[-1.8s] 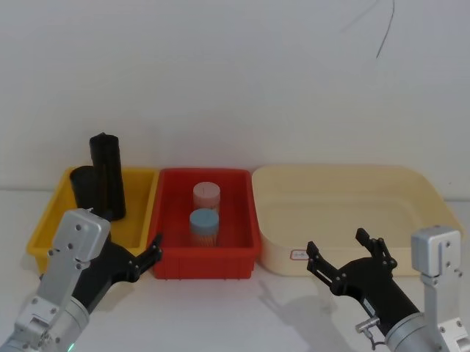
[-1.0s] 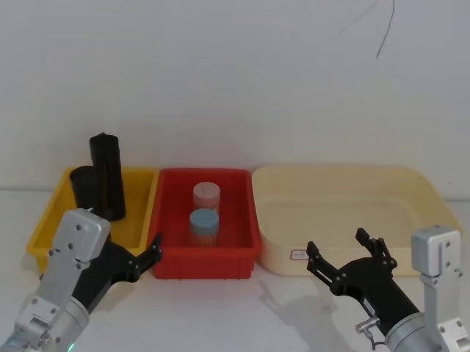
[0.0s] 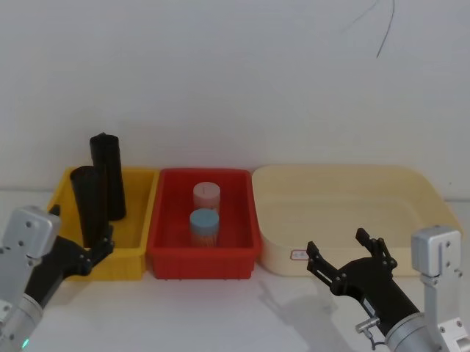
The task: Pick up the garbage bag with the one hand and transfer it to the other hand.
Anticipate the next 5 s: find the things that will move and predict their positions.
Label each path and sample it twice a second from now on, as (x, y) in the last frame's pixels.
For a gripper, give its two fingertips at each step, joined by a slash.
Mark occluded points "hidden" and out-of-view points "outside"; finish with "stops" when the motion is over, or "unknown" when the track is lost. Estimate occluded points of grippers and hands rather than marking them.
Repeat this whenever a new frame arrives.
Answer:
black garbage bag roll: (91, 212) (91, 212) (91, 212) (91, 212) (91, 212) (92, 205) (102, 195) (143, 187) (185, 178) (227, 178) (236, 191)
robot's left gripper: (59, 206)/(110, 228) (37, 195)/(88, 212) (43, 188)/(92, 203) (56, 182)/(102, 196) (69, 175)/(112, 188) (83, 174)/(108, 181) (85, 153)/(109, 160) (110, 115)/(135, 125) (161, 107)/(185, 119) (215, 130)/(236, 142) (225, 144)/(245, 154)

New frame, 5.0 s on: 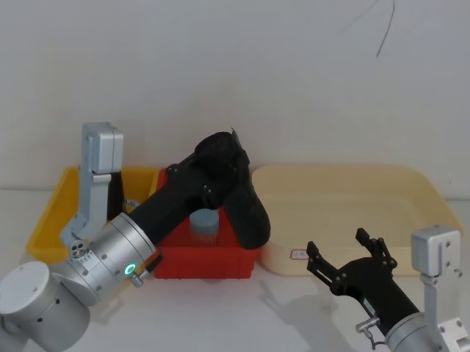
black garbage bag roll: (236, 191) (234, 193) (234, 193) (234, 194) (234, 194) (234, 194) (234, 193) (237, 185) (265, 168) (311, 163) (343, 195)
robot's left gripper: (225, 144)/(245, 154) (223, 147)/(243, 155) (223, 147)/(243, 156) (223, 147)/(242, 156) (223, 147)/(242, 156) (223, 147)/(242, 156) (223, 147)/(242, 156) (221, 147)/(244, 156) (214, 144)/(251, 160) stops
robot's right gripper: (309, 247)/(356, 233) (303, 246)/(349, 229) (270, 245)/(313, 218) (240, 246)/(279, 213) (237, 242)/(275, 209) (230, 235)/(265, 204) (225, 227)/(251, 203) (229, 219)/(249, 202) (251, 202)/(271, 187) (306, 177)/(327, 167) (360, 178)/(393, 166)

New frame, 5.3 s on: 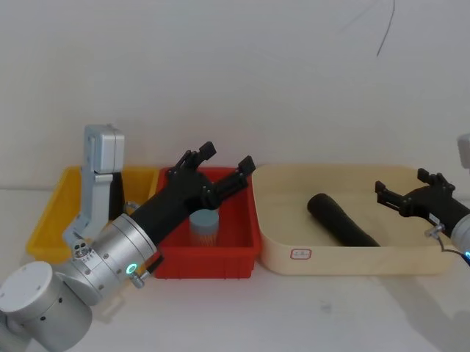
blue-lidded toothpick jar: (204, 230) (204, 230) (204, 230) (204, 230) (204, 230) (204, 230) (204, 230) (204, 230) (205, 228) (205, 222) (205, 209)
robot's left gripper: (213, 144)/(252, 161) (191, 136)/(231, 151) (133, 128)/(177, 139) (59, 131)/(108, 138) (7, 138)/(60, 143) outside/(46, 145) outside/(42, 145) stops
robot's right gripper: (377, 186)/(417, 173) (358, 185)/(397, 169) (305, 181)/(340, 159) (243, 185)/(275, 158) (207, 205)/(236, 175) (196, 221)/(223, 192) (188, 224)/(214, 196) (189, 226)/(214, 198) (193, 230)/(217, 202) (195, 228)/(211, 208) (192, 212)/(208, 194)

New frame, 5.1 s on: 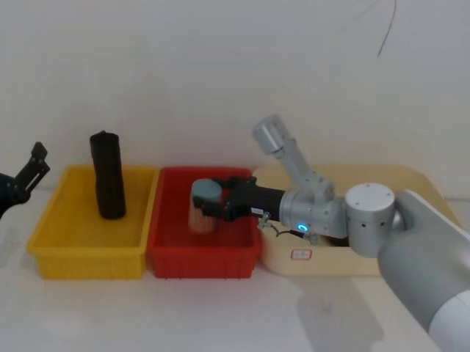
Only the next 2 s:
blue-lidded toothpick jar: (205, 206) (249, 163) (261, 187) (274, 212) (283, 232)
robot's right gripper: (194, 203)/(211, 185) (241, 156)/(261, 141) (294, 173)/(315, 160) (297, 208)/(323, 189) (293, 194)/(325, 173)

